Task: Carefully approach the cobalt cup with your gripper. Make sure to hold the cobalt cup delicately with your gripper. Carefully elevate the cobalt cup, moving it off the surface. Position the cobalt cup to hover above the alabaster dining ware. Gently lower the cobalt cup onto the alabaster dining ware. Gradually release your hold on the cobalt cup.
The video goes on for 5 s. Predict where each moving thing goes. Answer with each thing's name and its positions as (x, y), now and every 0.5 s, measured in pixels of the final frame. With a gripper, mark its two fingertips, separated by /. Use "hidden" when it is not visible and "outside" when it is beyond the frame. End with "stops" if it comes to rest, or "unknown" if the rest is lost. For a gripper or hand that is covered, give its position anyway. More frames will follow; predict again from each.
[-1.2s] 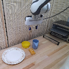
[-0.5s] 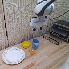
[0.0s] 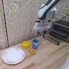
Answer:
blue cup: (35, 44) (35, 44) (36, 44) (36, 44) (37, 44) (36, 44) (37, 44) (37, 43) (35, 38) (32, 33) (24, 35)
gripper: (45, 33)/(39, 34) (46, 37)/(40, 38) (45, 40)/(40, 41) (44, 40)/(38, 41) (43, 42)/(38, 43) (43, 43)/(38, 44) (42, 43)/(38, 43) (41, 43)/(40, 43) (41, 35)/(40, 35) (36, 32)/(36, 32) (29, 34)/(28, 34)

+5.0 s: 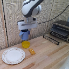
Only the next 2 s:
blue cup: (24, 35) (21, 40) (17, 46) (13, 52) (14, 51)
gripper: (29, 34)/(28, 34) (21, 42)/(20, 42) (18, 50)/(18, 50) (18, 51)/(17, 51) (19, 45)/(16, 45)

